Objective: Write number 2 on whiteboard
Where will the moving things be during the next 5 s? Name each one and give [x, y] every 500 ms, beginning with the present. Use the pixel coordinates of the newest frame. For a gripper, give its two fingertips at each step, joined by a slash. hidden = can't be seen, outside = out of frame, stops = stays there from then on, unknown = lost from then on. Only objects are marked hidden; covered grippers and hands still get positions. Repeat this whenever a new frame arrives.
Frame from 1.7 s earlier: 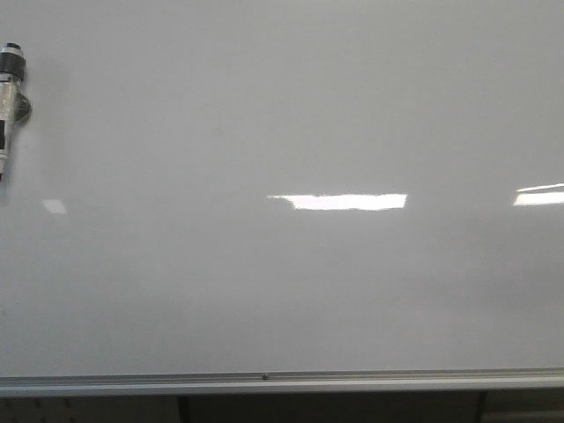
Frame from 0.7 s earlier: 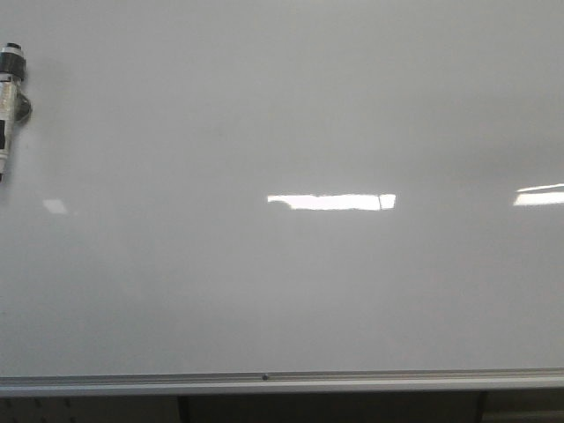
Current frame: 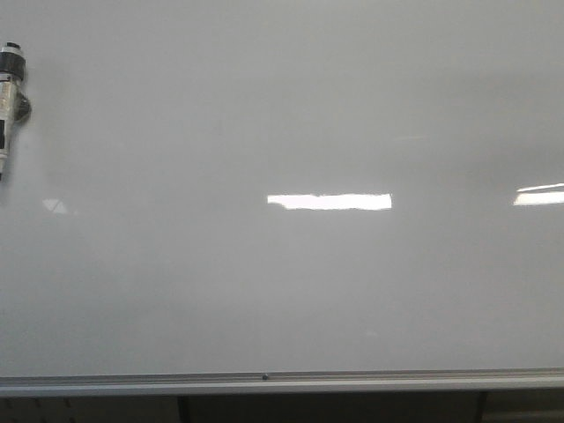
black-and-white marker with taped magnet: [10, 106] [10, 106] [10, 106] [10, 106] [10, 106] [10, 106] [13, 106] [20, 88] [79, 64] [144, 60] [163, 60]
left gripper: outside outside outside outside outside outside [49, 111]/[36, 151] [28, 87]/[20, 131] [63, 90]/[54, 123] [125, 109]/[104, 135] [144, 112]/[122, 139]
right gripper: outside outside outside outside outside outside outside outside [520, 0]/[546, 4] [366, 14]/[399, 29] [236, 26]/[274, 49]

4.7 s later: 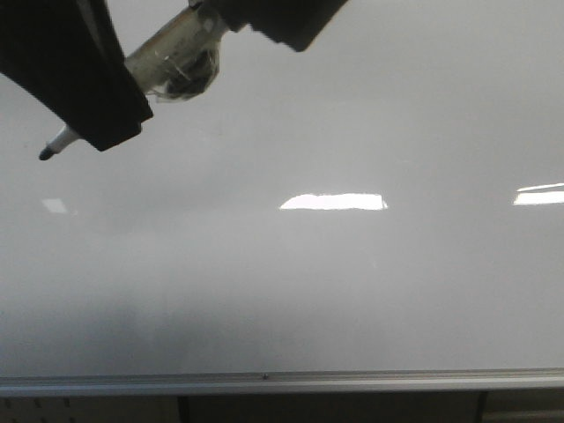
black-and-white marker with taped magnet: [163, 60] [164, 61] [175, 66] [307, 56] [525, 30] [553, 106] [488, 65] [475, 56] [501, 71] [514, 67] [510, 85]
right gripper: [257, 25]/[295, 46] [220, 27]/[258, 52] [214, 35]/[252, 60] [339, 26]/[369, 47] [548, 2]/[561, 18] outside [500, 53]/[511, 77] [487, 51]/[498, 73] [512, 76]/[525, 98] [527, 77]/[541, 99] [540, 83]/[552, 108]

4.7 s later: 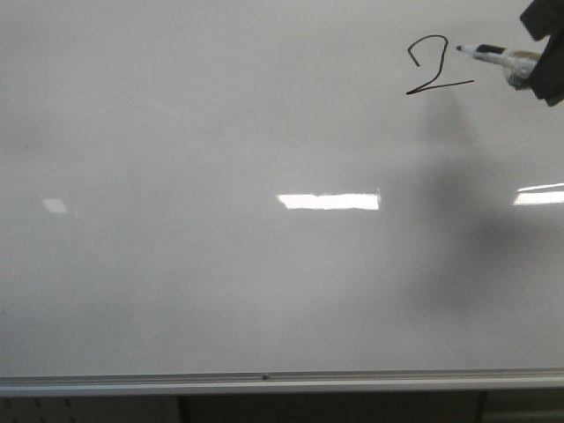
black-and-white marker with taped magnet: [520, 64] [502, 103] [484, 141] [481, 150] [483, 153] [386, 91] hidden hidden [3, 47] [2, 78] [3, 78]
left gripper: outside outside [428, 119]/[388, 174] [430, 139]/[394, 186] [432, 163]/[402, 201] [334, 100]/[307, 134] outside outside outside [25, 81]/[19, 124] outside
right gripper: [534, 78]/[548, 100] [545, 88]/[555, 115] [557, 99]/[562, 130] [557, 102]/[562, 133] [555, 104]/[562, 134] outside outside outside outside outside outside

